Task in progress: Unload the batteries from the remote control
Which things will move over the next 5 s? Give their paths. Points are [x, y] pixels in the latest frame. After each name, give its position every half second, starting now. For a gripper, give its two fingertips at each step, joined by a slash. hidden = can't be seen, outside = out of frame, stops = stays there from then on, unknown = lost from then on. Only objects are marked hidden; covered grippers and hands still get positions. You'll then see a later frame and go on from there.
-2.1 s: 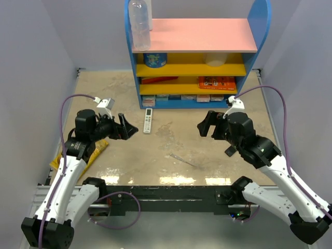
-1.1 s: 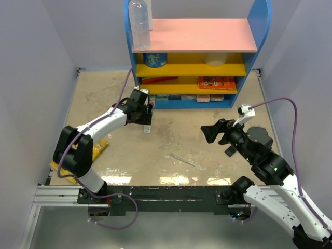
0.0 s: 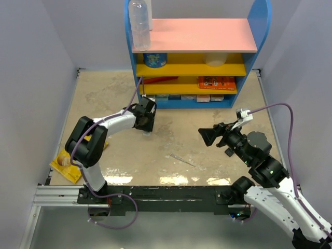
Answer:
white remote control: [148, 121] [161, 132] [171, 132] [171, 132] [172, 131] [172, 133] [171, 136] [170, 137] [165, 135] [146, 125] [146, 126]
white battery cover: hidden hidden hidden hidden hidden hidden hidden [171, 147] [166, 145] [148, 135] [150, 136]
robot's left gripper: [145, 129]/[151, 130] [159, 135]/[163, 135] [165, 139]/[168, 139] [167, 138]/[169, 139] [167, 138]/[169, 140] [159, 125]/[167, 126] [164, 120]/[174, 121] [167, 124]/[173, 124] [164, 123]/[167, 123] [140, 114]/[142, 113] [140, 115]/[142, 115]
robot's right gripper: [199, 129]/[213, 125] [183, 125]/[194, 122] [173, 129]/[179, 128] [171, 128]/[174, 126] [170, 130]/[171, 129] [167, 133]/[170, 131] [166, 134]/[170, 133] [168, 135]/[172, 134] [165, 136]/[175, 133] [156, 135]/[165, 135] [149, 127]/[155, 128]

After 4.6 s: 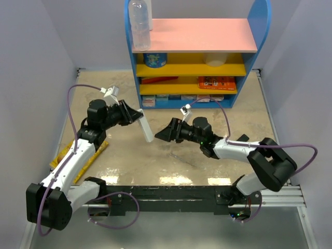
robot's right gripper: [155, 135]/[163, 135] [149, 127]/[154, 128] [148, 128]/[153, 130] [149, 130]/[151, 131] [150, 132]/[153, 133] [149, 131]/[152, 133] [149, 131]/[151, 133] [151, 138]/[152, 138] [150, 135]/[152, 138] [145, 133]/[146, 137] [143, 138]/[143, 138]

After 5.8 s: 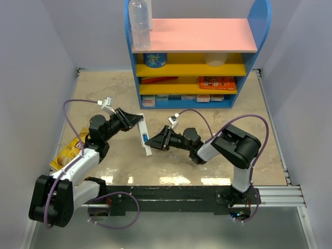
white remote control: [143, 130] [142, 134] [143, 141] [144, 144] stops
white battery cover: [148, 149] [144, 165] [142, 172] stops
black remote control: hidden hidden [237, 145] [237, 145] [237, 145] [237, 145] [236, 144] [235, 143] [234, 143] [217, 136] [199, 131]
robot's left gripper: [140, 117]/[141, 116] [138, 121]/[140, 120] [143, 128]/[145, 128] [142, 133]/[147, 131] [132, 121]/[144, 117] [127, 124]/[140, 123] [126, 125]/[140, 125] [125, 124]/[139, 125] [124, 123]/[137, 124] [125, 124]/[138, 124] [140, 120]/[149, 120]
robot's right gripper: [145, 143]/[146, 144] [150, 144]/[153, 146] [158, 138]/[163, 138] [177, 134]/[185, 134] [206, 129]/[217, 132] [230, 133]/[241, 140] [233, 140]/[242, 148] [232, 140]/[240, 147] [232, 140]/[238, 145] [214, 137]/[220, 140] [197, 128]/[201, 129]

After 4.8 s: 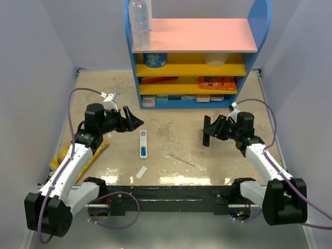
black remote control: [206, 131] [188, 130] [183, 131] [179, 135] [178, 135] [176, 134] [174, 132] [172, 132] [170, 133] [171, 136] [170, 137]
robot's left gripper: [132, 122]/[143, 122] [157, 122]/[165, 124] [167, 116]/[171, 120] [173, 117]/[176, 122] [176, 119]/[176, 123] [177, 120]/[177, 122] [174, 120]/[177, 120] [166, 123]/[170, 121] [165, 123]/[170, 120] [155, 122]/[166, 121] [156, 126]/[163, 129]
robot's right gripper: [204, 130]/[208, 132] [186, 130]/[189, 130] [182, 132]/[184, 131] [178, 136]/[179, 134] [177, 135]/[177, 133] [176, 135]/[177, 133] [177, 130]/[184, 126] [170, 138]/[178, 135] [171, 139]/[171, 139] [170, 143]/[171, 142] [172, 144]/[173, 144]

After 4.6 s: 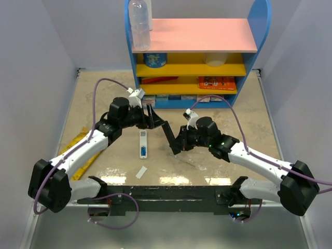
black remote control: [171, 137] [170, 137] [170, 137] [170, 138] [172, 141] [173, 143] [173, 144] [173, 145] [171, 142] stops
robot's left gripper: [154, 121]/[164, 122] [158, 128]/[164, 132] [164, 127]/[168, 132] [168, 128]/[169, 132] [169, 128]/[170, 129] [167, 124]/[167, 125] [165, 121]/[166, 122] [158, 118]/[163, 121] [164, 128]/[169, 132] [167, 131]/[170, 135] [169, 131]/[171, 133]
robot's right gripper: [171, 145]/[172, 144] [171, 144]/[171, 144] [169, 144]/[170, 144] [170, 146]/[170, 146] [171, 150]/[172, 149] [172, 151]/[172, 151] [173, 153]/[173, 153] [173, 153]/[173, 153] [171, 149]/[171, 149] stops

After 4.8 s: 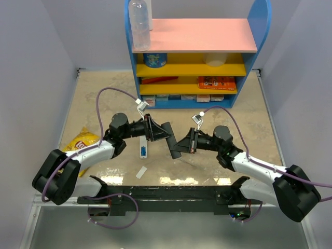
robot's left gripper: [169, 132]/[170, 134] [168, 128]/[170, 129] [169, 125]/[169, 126] [166, 123]/[168, 124] [161, 121]/[166, 124] [164, 131]/[169, 135] [165, 132]/[169, 137] [166, 127]/[171, 130] [164, 126]/[170, 129] [164, 133]/[169, 137] [167, 136]/[170, 140]

